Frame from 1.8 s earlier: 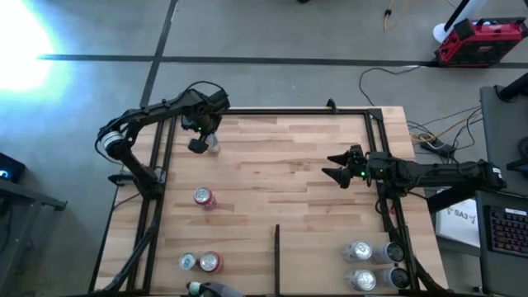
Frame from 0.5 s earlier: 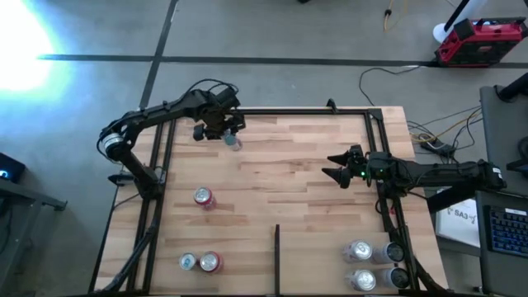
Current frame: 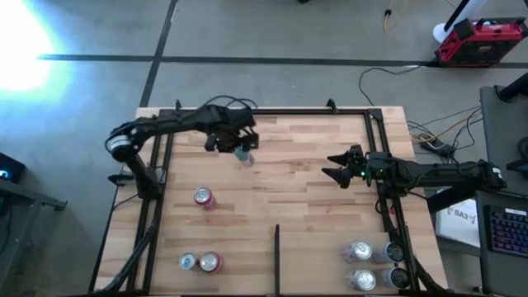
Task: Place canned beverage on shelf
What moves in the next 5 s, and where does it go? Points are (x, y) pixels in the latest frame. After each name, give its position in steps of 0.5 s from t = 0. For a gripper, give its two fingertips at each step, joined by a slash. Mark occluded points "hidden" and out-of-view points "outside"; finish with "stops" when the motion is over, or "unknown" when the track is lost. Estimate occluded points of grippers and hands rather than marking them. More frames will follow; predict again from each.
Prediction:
slim silver can: (244, 156) (265, 164) (274, 175) (278, 187) (283, 199) stops
robot's left gripper: (236, 152)/(247, 151) (258, 155)/(270, 158) (271, 176)/(283, 179) (274, 195)/(286, 199) (276, 192)/(287, 198) (277, 190)/(291, 197) (276, 184)/(293, 191) (229, 175)/(249, 178) (195, 198)/(214, 192) (195, 201)/(211, 192) (198, 202)/(213, 195)

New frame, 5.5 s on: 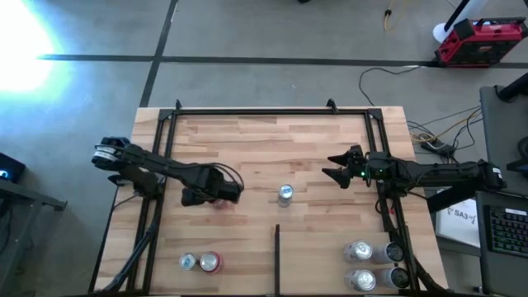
red soda can: (220, 199) (239, 198) (257, 200) (262, 203) (268, 202) (268, 202) hidden (268, 202) stops
robot's left gripper: (209, 198)/(225, 196) (233, 194)/(248, 198) (250, 194)/(265, 200) (256, 196)/(270, 205) (260, 195)/(276, 205) (255, 197)/(276, 208) (240, 202)/(261, 213) (199, 214)/(223, 216) (184, 235)/(208, 223) (178, 264)/(200, 245) (175, 274)/(197, 255)

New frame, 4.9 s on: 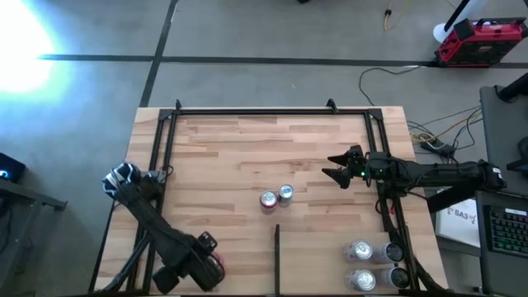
robot's left gripper: (177, 275)/(198, 256) (179, 271)/(200, 252) (187, 271)/(200, 260) (187, 269)/(197, 261) (179, 269)/(197, 254) (182, 262)/(194, 253) (185, 259)/(197, 251) (206, 233)/(219, 229) (219, 208)/(232, 208) (236, 196)/(247, 199) (246, 184)/(256, 190)

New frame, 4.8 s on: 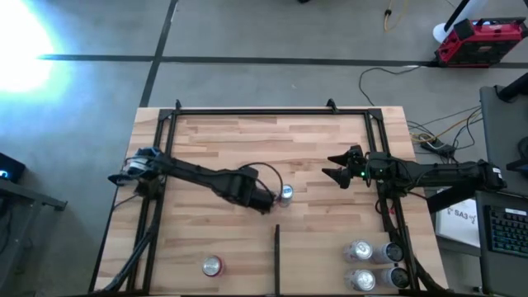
robot's left gripper: (242, 189)/(253, 194) (251, 180)/(260, 187) (251, 180)/(262, 189) (249, 182)/(264, 186) (247, 181)/(268, 181) (248, 186)/(265, 185) (256, 185)/(267, 188) (269, 175)/(277, 185) stops

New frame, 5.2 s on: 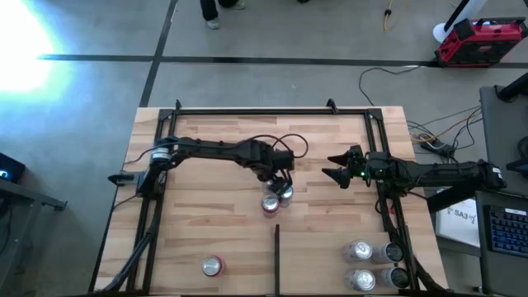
robot's left gripper: (267, 174)/(278, 185) (263, 173)/(280, 183) (249, 178)/(270, 183) (238, 193)/(260, 194) (208, 229)/(230, 220) (204, 260)/(225, 246) (207, 279)/(226, 262) (204, 287)/(226, 269) (205, 285)/(225, 268) (204, 280)/(224, 262) (203, 273)/(222, 257)

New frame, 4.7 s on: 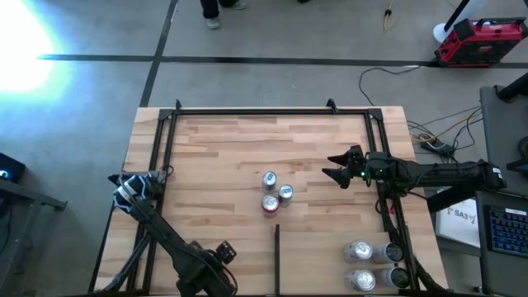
robot's left gripper: (203, 278)/(223, 261) (206, 270)/(221, 257) (208, 260)/(223, 250) (222, 238)/(238, 232) (232, 207)/(248, 206) (242, 188)/(258, 192) (244, 186)/(259, 191) (245, 190)/(259, 195) (243, 190)/(260, 196) (245, 190)/(265, 196) (232, 178)/(255, 184)

